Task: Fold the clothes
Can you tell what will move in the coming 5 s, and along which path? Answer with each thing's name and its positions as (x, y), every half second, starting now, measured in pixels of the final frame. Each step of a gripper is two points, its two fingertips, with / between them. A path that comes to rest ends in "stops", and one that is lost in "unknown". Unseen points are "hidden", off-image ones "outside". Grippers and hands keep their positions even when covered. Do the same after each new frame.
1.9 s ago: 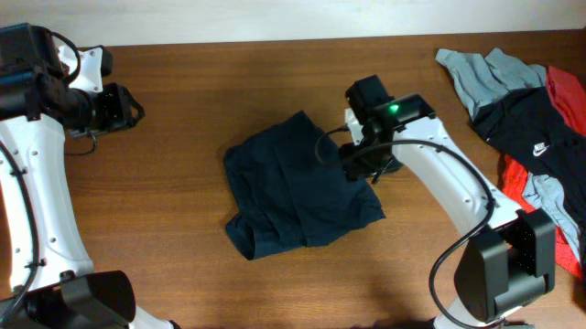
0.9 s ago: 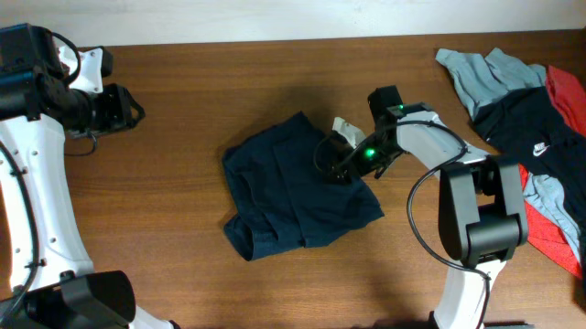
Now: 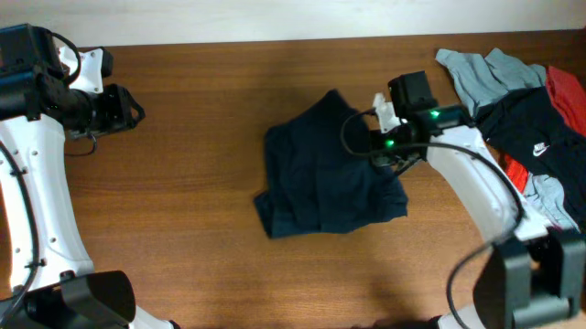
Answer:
navy blue garment: (330, 173) (331, 174) (332, 175) (320, 179) (317, 183) (318, 181) (323, 172) (305, 178) (305, 180) (307, 179) (297, 182)
robot's left gripper: (126, 119)/(144, 114) (138, 117)/(157, 113) (214, 121)/(232, 122) (282, 159)/(302, 166) (284, 181)/(303, 188) (285, 180)/(304, 187) (284, 182)/(303, 189) (280, 185)/(299, 192) (216, 168)/(239, 169) (210, 164)/(234, 165) (209, 164)/(232, 165)
robot's right gripper: (375, 153)/(376, 153) (358, 154)/(389, 150) (369, 162)/(395, 166) (362, 167)/(365, 167) (388, 153)/(389, 153) (342, 170)/(342, 170) (349, 142)/(350, 142) (304, 166)/(304, 166) (319, 168)/(319, 168) (346, 145)/(346, 145) (296, 188)/(297, 187)

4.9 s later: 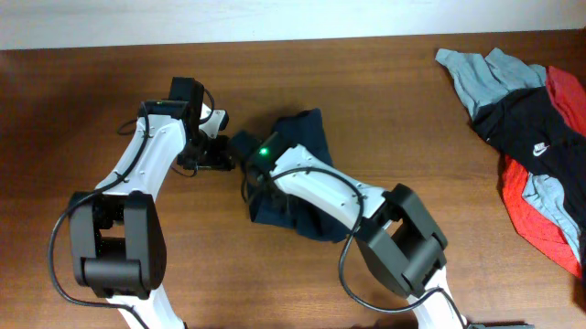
navy blue garment: (299, 181) (289, 186) (283, 189) (302, 184) (314, 182) (314, 182) (314, 182) (242, 195) (185, 206) (185, 206) (154, 173)
robot's left gripper: (210, 164)/(234, 165) (189, 141)/(214, 141) (204, 112)/(227, 118) (201, 114)/(225, 119) (202, 144)/(230, 143) (203, 164)/(232, 159) (170, 155)/(199, 153) (123, 163)/(160, 157) (167, 195)/(200, 193) (216, 249)/(216, 249) (175, 195)/(175, 195)
robot's right gripper: (301, 184)/(301, 183) (288, 197)/(292, 194) (278, 212)/(288, 199) (281, 196)/(303, 181) (367, 139)/(396, 142) (379, 142)/(412, 147) (383, 176)/(399, 180) (235, 202)/(252, 196) (314, 162)/(338, 160) (377, 142)/(405, 144) (377, 144)/(405, 146)

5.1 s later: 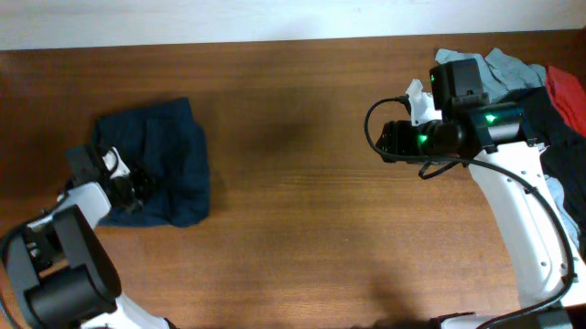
navy blue garment: (146, 165) (123, 161) (105, 170) (92, 178) stops
robot's left gripper: (161, 181)/(161, 181) (107, 168)/(110, 166) (104, 169)/(108, 166) (87, 201)/(90, 199) (110, 120)/(137, 120) (142, 144)/(201, 164) (142, 144)/(201, 164) (142, 145)/(201, 165) (143, 145)/(201, 164) (142, 145)/(201, 165) (132, 137)/(193, 153)
robot's right gripper: (378, 147)/(406, 149) (378, 150)/(406, 152) (378, 151)/(406, 153) (379, 155)/(407, 157) (402, 152)/(444, 147) (429, 180)/(488, 171) (431, 185)/(490, 176) (409, 216)/(456, 212) (395, 229)/(437, 225) stops

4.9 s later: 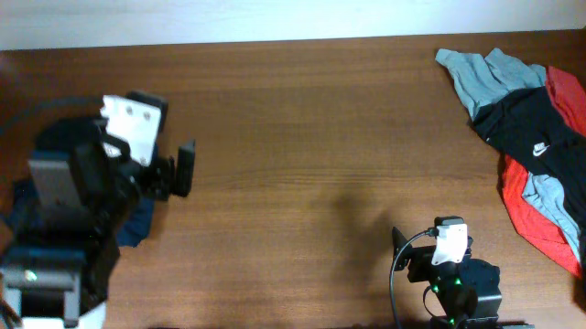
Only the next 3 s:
robot's left gripper: (129, 125)/(192, 143) (150, 199)/(204, 209) (160, 219)/(210, 227) (164, 215)/(214, 223) stops

